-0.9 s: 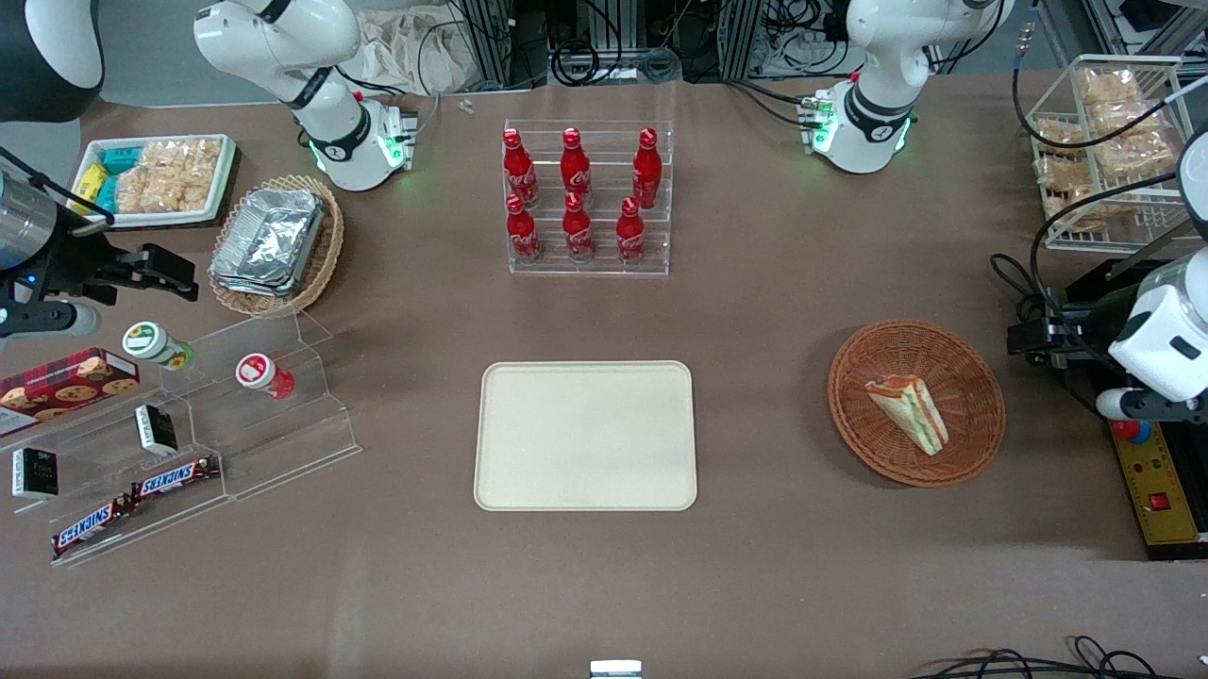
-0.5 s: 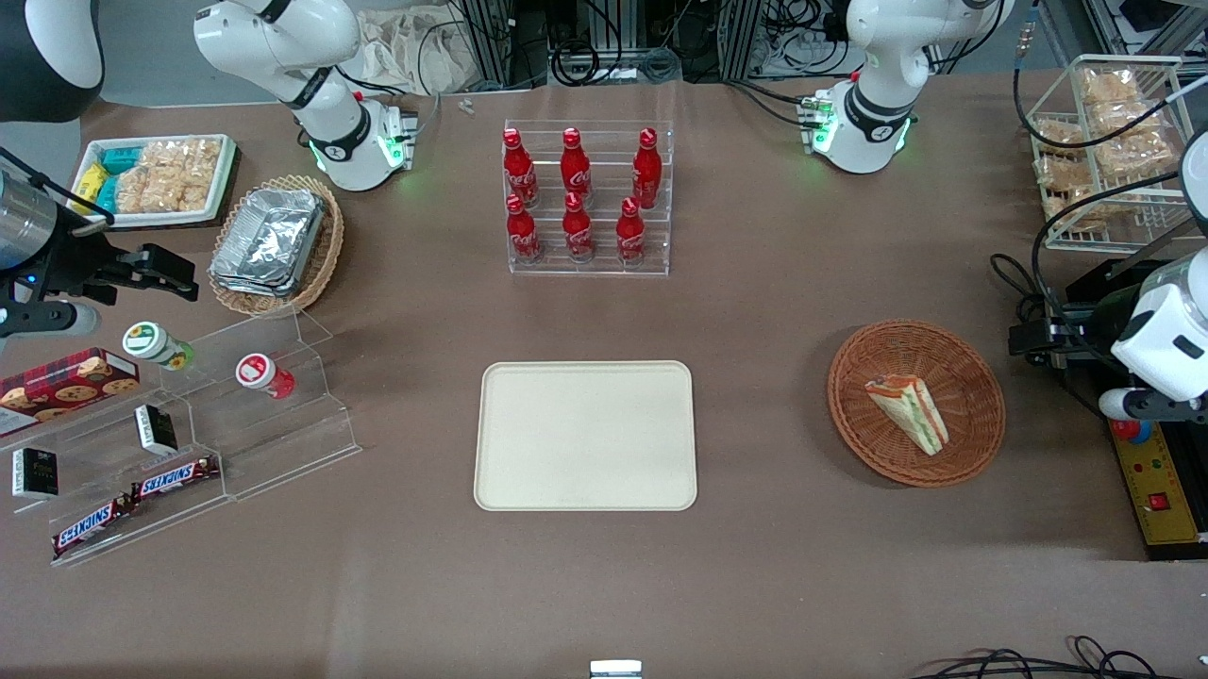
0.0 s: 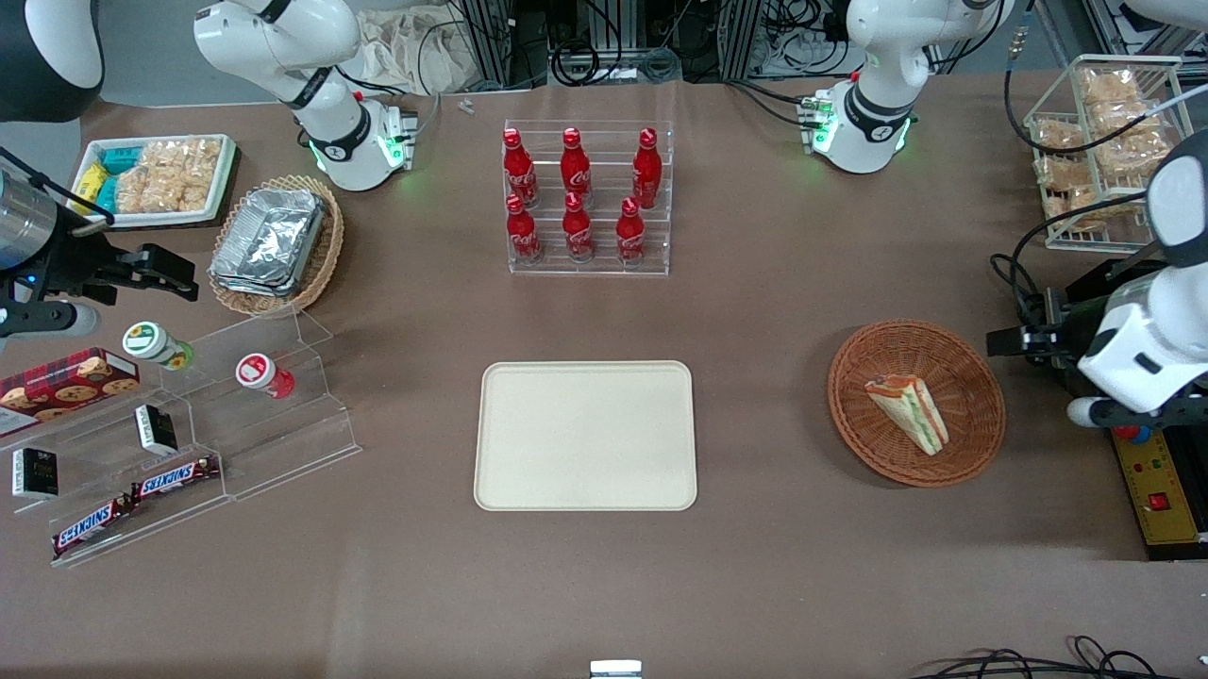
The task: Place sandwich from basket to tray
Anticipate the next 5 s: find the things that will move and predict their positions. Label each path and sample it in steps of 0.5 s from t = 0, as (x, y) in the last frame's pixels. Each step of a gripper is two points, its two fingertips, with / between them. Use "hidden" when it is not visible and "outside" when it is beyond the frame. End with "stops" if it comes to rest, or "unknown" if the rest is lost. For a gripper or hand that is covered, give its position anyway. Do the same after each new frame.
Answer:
wrapped triangular sandwich: (910, 411) (910, 411) (910, 411) (910, 411) (900, 409) (840, 401) (781, 392) (712, 397) (663, 434) (658, 443) (659, 443)
gripper: (992, 359)/(1061, 357) (941, 403)/(994, 383) (912, 421)/(953, 394) (900, 420)/(936, 394) (911, 405)/(924, 396) (970, 352)/(980, 345) (842, 353)/(853, 351) (685, 375)/(694, 376) (650, 423)/(658, 425) (651, 436)/(674, 439) (674, 383)/(732, 386)

